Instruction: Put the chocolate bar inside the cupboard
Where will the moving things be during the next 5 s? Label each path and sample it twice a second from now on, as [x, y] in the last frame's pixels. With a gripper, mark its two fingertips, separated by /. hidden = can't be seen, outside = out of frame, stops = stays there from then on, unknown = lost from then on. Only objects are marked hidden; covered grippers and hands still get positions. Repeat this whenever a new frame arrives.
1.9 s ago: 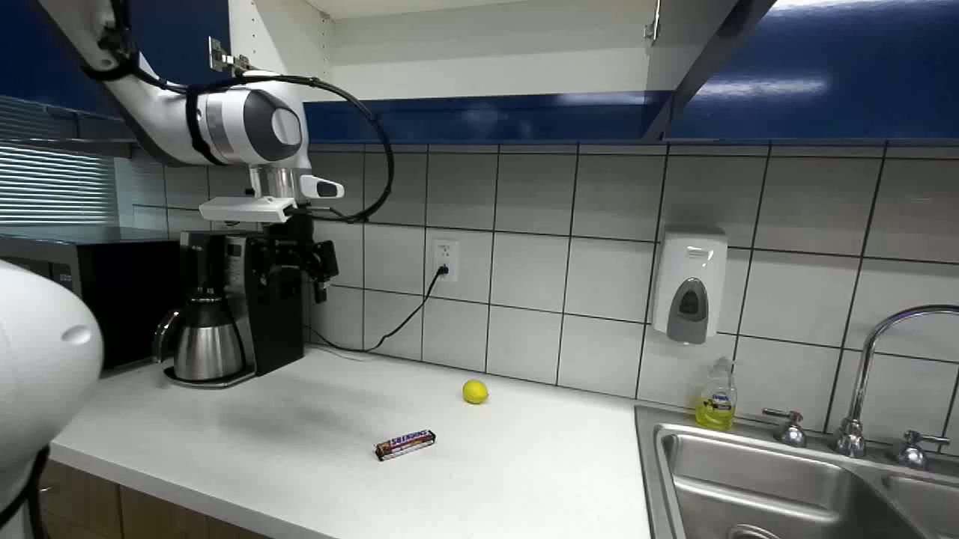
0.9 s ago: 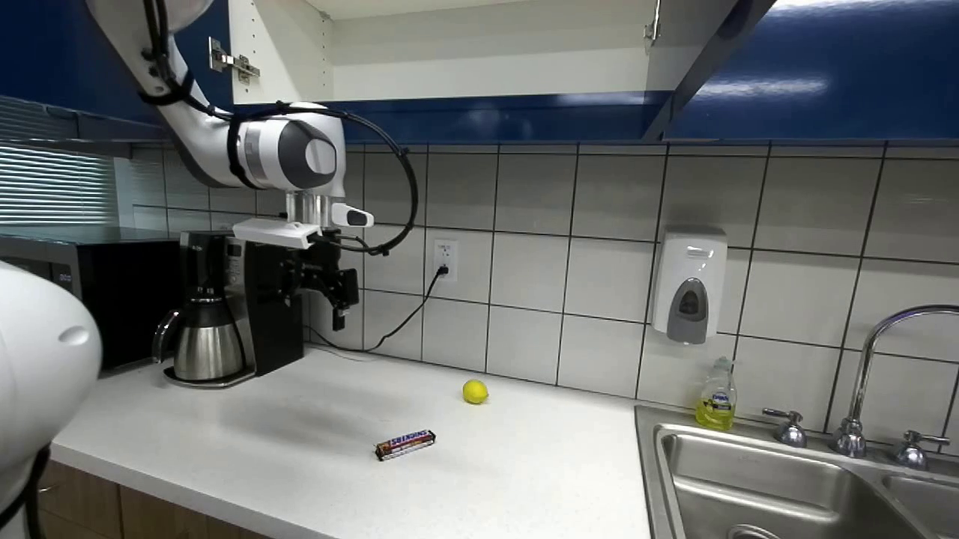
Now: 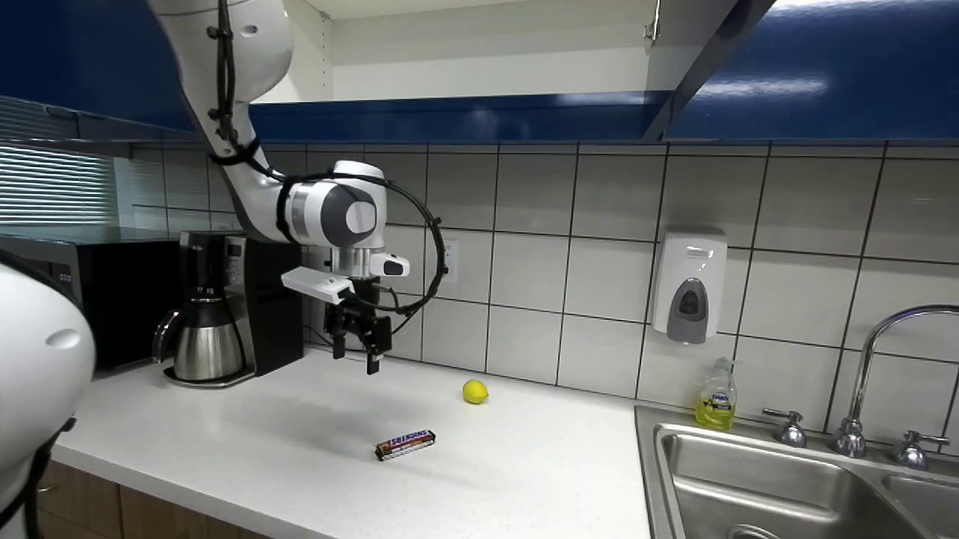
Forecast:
gripper: [373, 372]/[339, 359] [389, 401]/[358, 387] [396, 420]/[369, 401] [411, 434]/[388, 413] [417, 441]/[397, 420] [411, 440]/[392, 419] [411, 444]/[394, 424] [410, 448]/[394, 429] [408, 448]/[396, 435] [406, 442]/[401, 436] [408, 433]/[402, 428]

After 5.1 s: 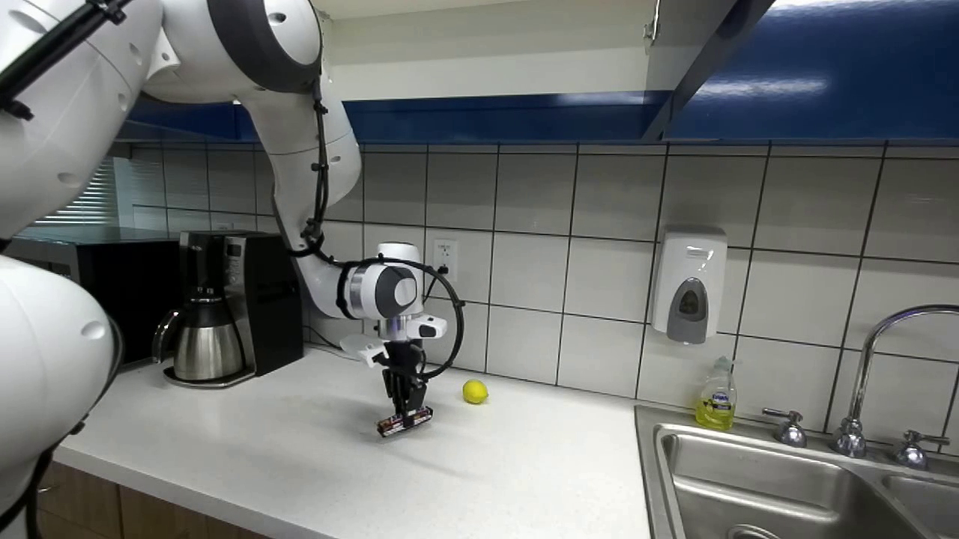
brown Snickers chocolate bar: [405, 422] [392, 403] [363, 398] [342, 375] [334, 304] [327, 210] [332, 114] [340, 55] [363, 50] [383, 58] [398, 69]
gripper: [409, 426]/[402, 422] [398, 404]/[388, 402] [370, 401]/[358, 401] [348, 383]/[335, 383] [340, 311]/[328, 311] [337, 214]/[324, 215] [341, 113]/[328, 115] [351, 56]/[339, 59] [374, 50]/[362, 53] [391, 59]/[381, 61] [409, 72]/[399, 74]

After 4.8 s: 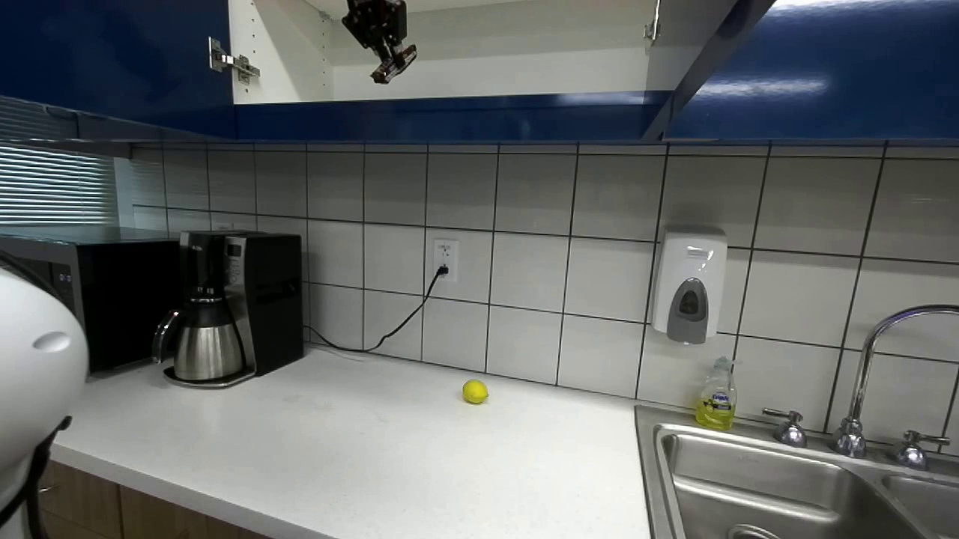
brown Snickers chocolate bar: [394, 64] [404, 77] [413, 88] [416, 98] stops
gripper: [402, 67]/[392, 69] [415, 80]/[405, 82] [420, 90]/[410, 92] [425, 96]/[415, 97] [435, 93]/[407, 98] [431, 85]/[400, 90] [416, 68]/[383, 73] [394, 55]/[358, 59] [371, 82]/[333, 85] [349, 154]/[308, 153] [340, 227]/[295, 225]

